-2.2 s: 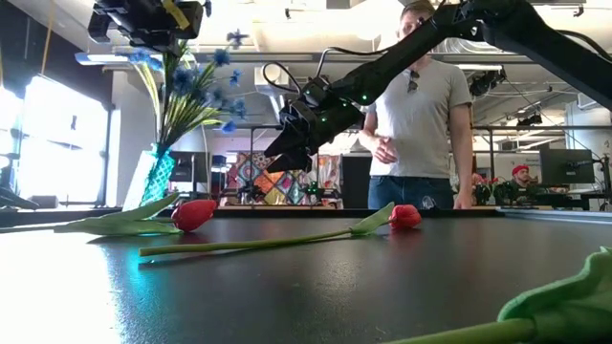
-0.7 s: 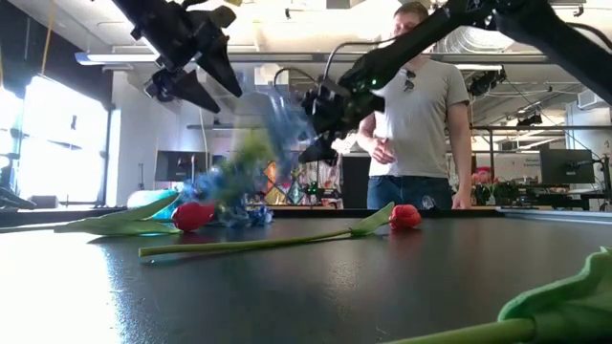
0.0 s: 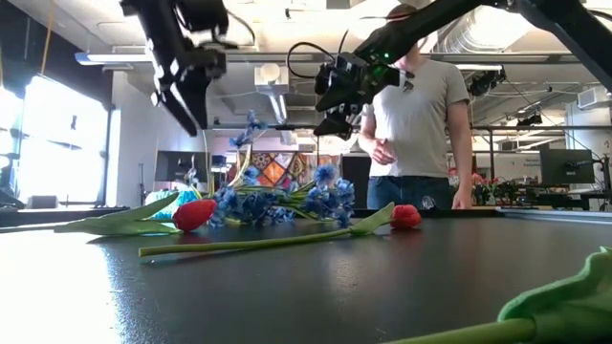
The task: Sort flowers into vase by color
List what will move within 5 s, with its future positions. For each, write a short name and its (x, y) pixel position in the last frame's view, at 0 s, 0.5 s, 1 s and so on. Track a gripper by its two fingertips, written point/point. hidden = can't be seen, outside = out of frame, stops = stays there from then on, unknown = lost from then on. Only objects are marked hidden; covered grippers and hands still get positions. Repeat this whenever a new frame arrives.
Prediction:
turquoise glass vase: (173, 205) (173, 205) (173, 205) (172, 205) (174, 205) (188, 202) (219, 186) (233, 166) (229, 153) (212, 156) (195, 167)
blue flower bunch: (249, 186) (249, 186) (255, 188) (261, 190) (270, 192) (291, 193) (319, 167) (330, 132) (306, 86) (271, 70) (242, 79)
blue flower bunch: (287, 201) (287, 201) (290, 201) (293, 202) (299, 203) (315, 201) (338, 191) (366, 193) (354, 201) (349, 204) (349, 204)
left gripper: (205, 129)/(194, 136) (198, 164)/(186, 172) (197, 180)/(183, 186) (196, 196)/(179, 201) (198, 204)/(183, 206) (213, 196)/(205, 198) (241, 173)/(238, 177) (256, 146)/(253, 151) (247, 126)/(243, 131) (226, 131)/(221, 135) (209, 142)/(204, 147)
right gripper: (315, 109)/(313, 134) (313, 110)/(312, 136) (311, 109)/(311, 136) (310, 109)/(311, 136) (308, 108)/(310, 134) (310, 95)/(312, 122) (327, 53)/(326, 82) (339, 9)/(336, 42) outside outside (308, 0)/(303, 9)

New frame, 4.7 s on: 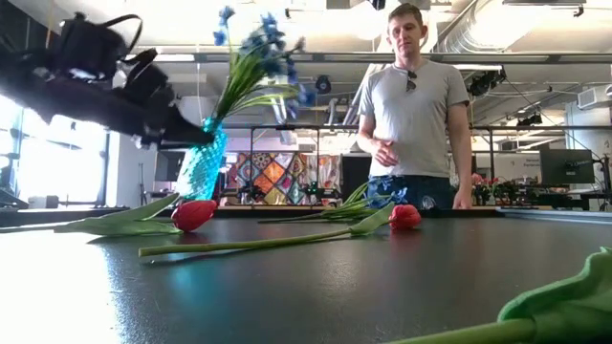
turquoise glass vase: (202, 162) (191, 170) (213, 131) (234, 92) (238, 82) (240, 87) (246, 102) (247, 106) (249, 110) stops
blue flower bunch: (253, 73) (234, 83) (243, 44) (251, 5) (249, 2) (241, 4) (239, 11) (239, 14) stops
left gripper: (214, 139)/(208, 143) (206, 144)/(201, 149) (221, 103)/(214, 113) (236, 61)/(228, 76) (239, 49)/(229, 71) (238, 55)/(230, 75) (246, 45)/(238, 69) (251, 53)/(243, 70) (255, 60)/(248, 71) (258, 66)/(251, 72) (258, 67)/(251, 72)
right gripper: outside (308, 0)/(303, 9) (284, 29)/(284, 46) (261, 57)/(265, 83) (229, 66)/(243, 89) (228, 81)/(241, 90) (234, 101)/(245, 104) (236, 105)/(246, 107) (238, 109)/(248, 110) stops

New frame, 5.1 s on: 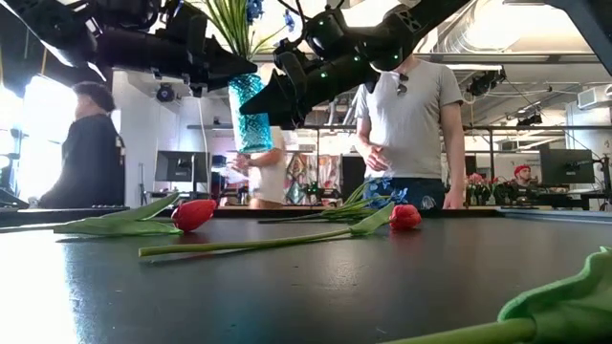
turquoise glass vase: (250, 111) (226, 156) (197, 173) (180, 183) stops
blue flower bunch: (239, 17) (228, 59) (207, 81) (193, 93) stops
blue flower bunch: (349, 204) (349, 204) (349, 204) (349, 204) (349, 204) (349, 204) (349, 204) (349, 205) (349, 206) (349, 206) (342, 186)
left gripper: (258, 68)/(251, 73) (241, 118)/(235, 120) (213, 138)/(207, 140) (196, 150)/(189, 152) (195, 149)/(189, 151) (191, 146)/(183, 151) (177, 136)/(163, 146) (153, 127)/(138, 142) (133, 128)/(120, 150) (114, 129)/(101, 157) (121, 128)/(106, 154)
right gripper: (238, 110)/(248, 111) (246, 93)/(253, 114) (256, 105)/(262, 126) (264, 114)/(271, 136) (270, 120)/(278, 143) (278, 129)/(292, 153) (302, 147)/(322, 168) (330, 170)/(347, 183) (334, 190)/(351, 202) (338, 210)/(355, 221) (331, 195)/(337, 197)

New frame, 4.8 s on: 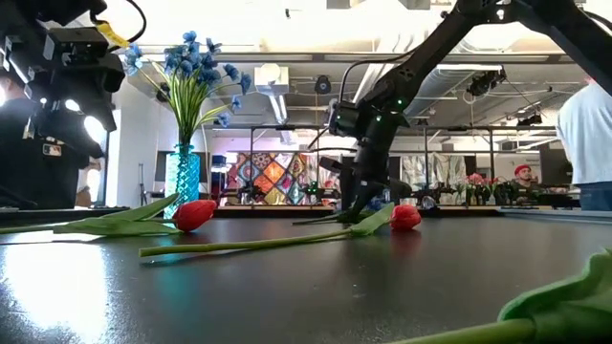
turquoise glass vase: (183, 184) (183, 184) (183, 184) (183, 184) (183, 184) (183, 184) (183, 184) (190, 184) (208, 183) (218, 183) (218, 183)
blue flower bunch: (189, 92) (189, 92) (189, 92) (189, 92) (189, 92) (189, 92) (189, 92) (196, 90) (209, 82) (218, 78) (216, 78)
blue flower bunch: (356, 207) (320, 153) (298, 113) (285, 83) (272, 52) (269, 46) (268, 46) (265, 45) (259, 42) (251, 44) (240, 69)
left gripper: (116, 129)/(102, 156) (128, 127)/(113, 151) (143, 130)/(126, 149) (159, 135)/(141, 148) (175, 141)/(156, 147) (188, 145)/(172, 149) (200, 149)/(189, 151) (208, 148)/(200, 151) (223, 143)/(216, 147) (232, 142)/(226, 146) (232, 142)/(226, 146)
right gripper: (344, 216)/(351, 220) (311, 163)/(317, 164) (291, 121)/(296, 122) (280, 87)/(285, 90) (269, 53)/(273, 57) (266, 46)/(270, 51) (265, 46)/(269, 51) (262, 45)/(266, 50) (255, 41)/(259, 46) (247, 42)/(251, 47) (237, 68)/(241, 72)

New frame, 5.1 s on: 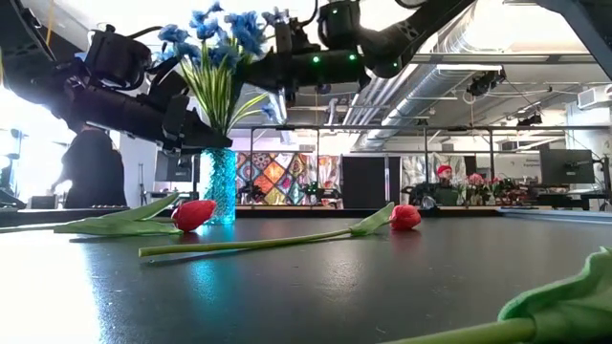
turquoise glass vase: (218, 183) (219, 183) (219, 183) (207, 184) (191, 185) (176, 185) (167, 190) (159, 198) (153, 204) stops
blue flower bunch: (216, 78) (217, 80) (216, 83) (208, 90) (199, 97) (189, 101) (197, 123) (212, 160) (225, 189) stops
blue flower bunch: (238, 75) (233, 86) (229, 93) (218, 97) (205, 101) (194, 105) (199, 126) (212, 163) (222, 192) stops
left gripper: (232, 142)/(226, 146) (232, 142)/(226, 146) (231, 144)/(226, 147) (221, 148)/(213, 151) (207, 150)/(195, 154) (193, 151)/(177, 155) (187, 159)/(170, 163) (186, 171)/(170, 178) (184, 172)/(172, 179) (178, 166)/(171, 170) (174, 181)/(157, 185)
right gripper: (235, 73)/(239, 77) (231, 97)/(236, 102) (249, 87)/(255, 98) (279, 23)/(280, 37) (296, 1)/(295, 15) (295, 2)/(300, 21) (302, 0)/(304, 17) (312, 0)/(310, 12) (330, 0)/(325, 5) (359, 0)/(356, 2) (369, 0)/(365, 5)

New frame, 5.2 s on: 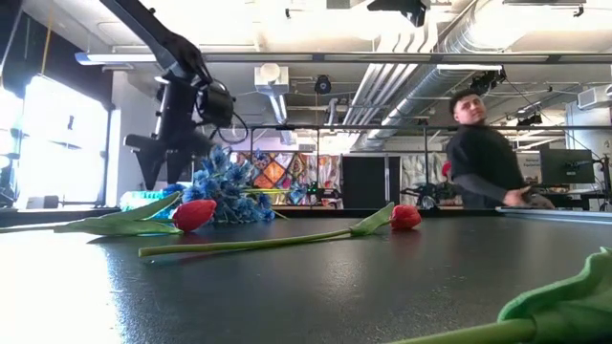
turquoise glass vase: (153, 204) (155, 204) (151, 204) (151, 204) (170, 201) (192, 188) (216, 173) (242, 163) (245, 161) (236, 160) (234, 162)
blue flower bunch: (225, 189) (227, 189) (227, 189) (235, 189) (262, 184) (285, 159) (299, 121) (306, 89) (292, 80) (266, 78) (259, 80)
blue flower bunch: (222, 192) (223, 192) (223, 191) (232, 191) (257, 186) (280, 161) (295, 123) (303, 92) (290, 83) (265, 81) (259, 83)
left gripper: (172, 186)/(150, 190) (177, 195)/(153, 198) (176, 200)/(152, 203) (179, 200)/(162, 203) (197, 193)/(186, 197) (218, 173)/(209, 179) (241, 150)/(234, 156) (263, 135)/(258, 140) (262, 131)/(256, 136) (249, 130)/(243, 135) (247, 133)/(241, 138)

